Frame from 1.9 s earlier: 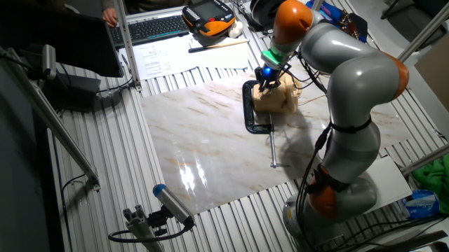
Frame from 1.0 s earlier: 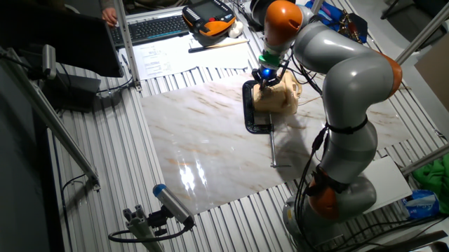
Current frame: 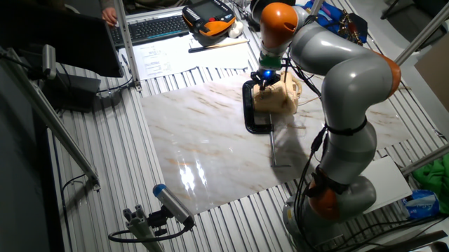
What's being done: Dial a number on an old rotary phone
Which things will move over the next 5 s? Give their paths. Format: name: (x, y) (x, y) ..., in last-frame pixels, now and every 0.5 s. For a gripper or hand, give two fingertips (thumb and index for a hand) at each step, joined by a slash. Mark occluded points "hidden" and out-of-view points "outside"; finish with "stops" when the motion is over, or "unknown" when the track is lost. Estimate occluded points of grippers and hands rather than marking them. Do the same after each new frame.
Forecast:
human hand: (116, 20)/(114, 25) (116, 20)/(114, 25) (116, 20)/(114, 25) (187, 27)/(187, 37) (248, 37)/(248, 49) (260, 52)/(256, 59) (259, 53)/(255, 61) (258, 56)/(256, 64) stops
gripper: (260, 89)/(262, 89) (260, 89)/(262, 89) (261, 84)/(263, 84) (261, 74)/(263, 74) (261, 70)/(263, 71) stops

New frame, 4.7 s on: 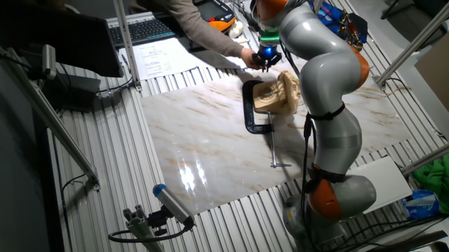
human hand: (259, 59)/(258, 67) (257, 58)/(257, 67) (223, 34)/(221, 39) (171, 12)/(167, 17) (149, 11)/(145, 16) stops
gripper: (262, 71)/(266, 71) (263, 72)/(265, 72) (265, 73)/(267, 73) (267, 77)/(269, 77) (263, 81)/(265, 82) (262, 85)/(263, 86) stops

